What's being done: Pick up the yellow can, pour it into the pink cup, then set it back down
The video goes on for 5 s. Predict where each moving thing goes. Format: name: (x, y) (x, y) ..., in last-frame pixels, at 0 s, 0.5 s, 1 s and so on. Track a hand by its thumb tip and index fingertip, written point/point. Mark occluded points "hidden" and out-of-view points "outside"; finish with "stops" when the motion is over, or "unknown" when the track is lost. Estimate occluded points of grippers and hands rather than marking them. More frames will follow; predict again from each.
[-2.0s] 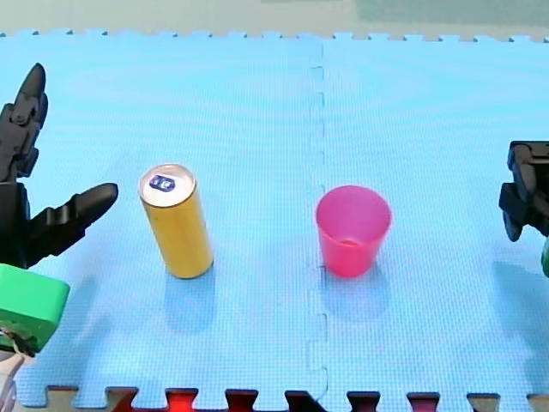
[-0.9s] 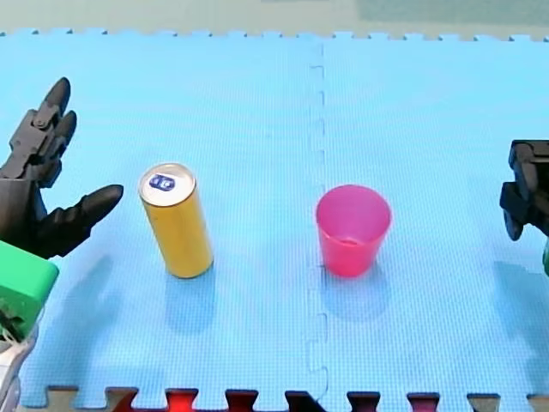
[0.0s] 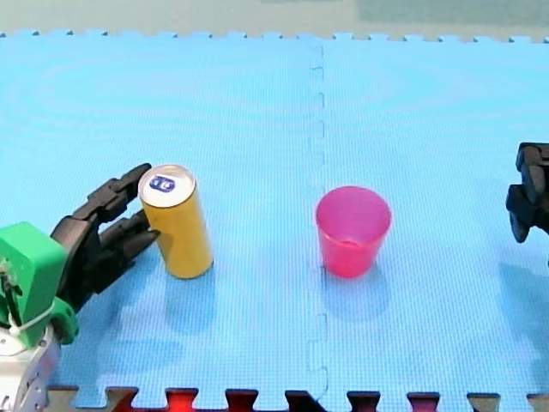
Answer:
yellow can: (178, 222) (183, 222) (193, 221) (201, 220) (204, 211) (203, 206) (195, 201) (191, 177) (194, 155) (208, 144) (232, 139)
left robot hand: (158, 233)/(149, 166) (175, 232)/(168, 168) (191, 227)/(187, 163) (204, 219)/(198, 157) (219, 208)/(198, 162) (223, 209)/(203, 168) (214, 206)/(193, 163) (214, 190)/(192, 140) (221, 176)/(198, 113) (237, 170)/(221, 99) (260, 175)/(247, 95)
right robot hand: (521, 241)/(536, 203) (522, 242)/(537, 203) (524, 242)/(539, 204) (526, 244)/(540, 205) (526, 244)/(541, 206) (526, 244)/(541, 205) (523, 244)/(538, 205) (517, 241)/(533, 203) (513, 239)/(529, 201) (511, 239)/(526, 201) (508, 239)/(523, 201)

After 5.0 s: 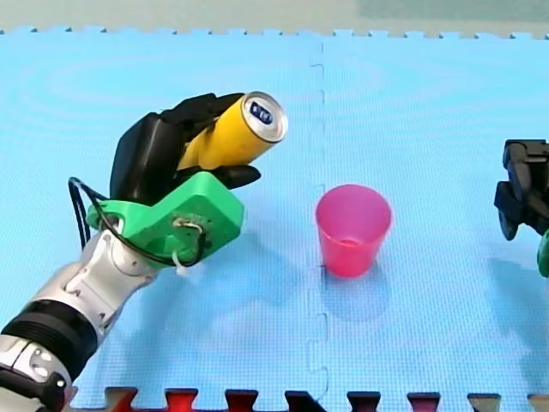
yellow can: (230, 139) (256, 139) (263, 142) (271, 143) (291, 146) (299, 142) (293, 138) (290, 140) (293, 142) (295, 143) (298, 158)
left robot hand: (259, 174)/(245, 94) (276, 179)/(273, 96) (278, 183)/(283, 100) (281, 185)/(292, 102) (302, 189)/(319, 106) (304, 185)/(331, 106) (296, 180)/(327, 103) (293, 182)/(325, 105) (303, 185)/(324, 103) (313, 188)/(323, 101) (316, 201)/(323, 116)
right robot hand: (509, 239)/(523, 201) (504, 239)/(517, 201) (501, 239)/(515, 201) stops

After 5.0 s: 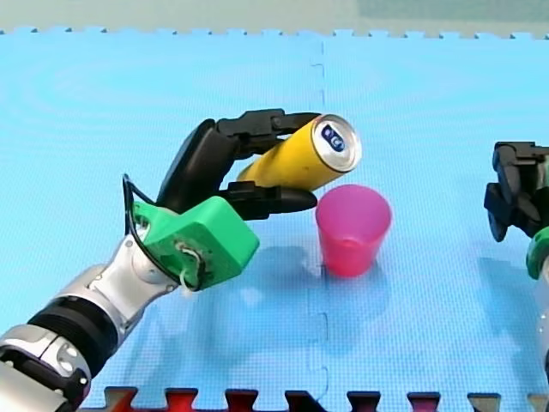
yellow can: (298, 158) (278, 158) (233, 160) (158, 171) (148, 182) (177, 206) (184, 206) (194, 220) (207, 227) (210, 231) (206, 235)
left robot hand: (316, 201)/(323, 116) (287, 182)/(290, 112) (242, 175)/(237, 114) (171, 175)/(157, 129) (161, 184)/(147, 141) (189, 206)/(170, 164) (195, 208)/(168, 164) (207, 227)/(183, 175) (229, 241)/(210, 179) (236, 251)/(217, 180) (229, 257)/(209, 185)
right robot hand: (499, 240)/(512, 203) (498, 241)/(512, 203) (504, 244)/(518, 206) (509, 246)/(523, 207) (513, 246)/(528, 207) (518, 245)/(533, 206) (522, 244)/(537, 205) stops

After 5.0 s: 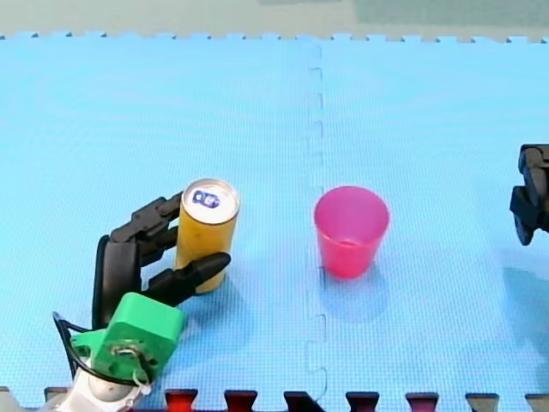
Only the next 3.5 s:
yellow can: (206, 235) (193, 237) (190, 228) stops
left robot hand: (229, 257)/(209, 185) (211, 261)/(186, 193) (203, 255)/(169, 186) (209, 263)/(150, 171) (199, 256)/(147, 163) (169, 251)/(140, 157) (147, 258)/(125, 158) (128, 262)/(113, 158)

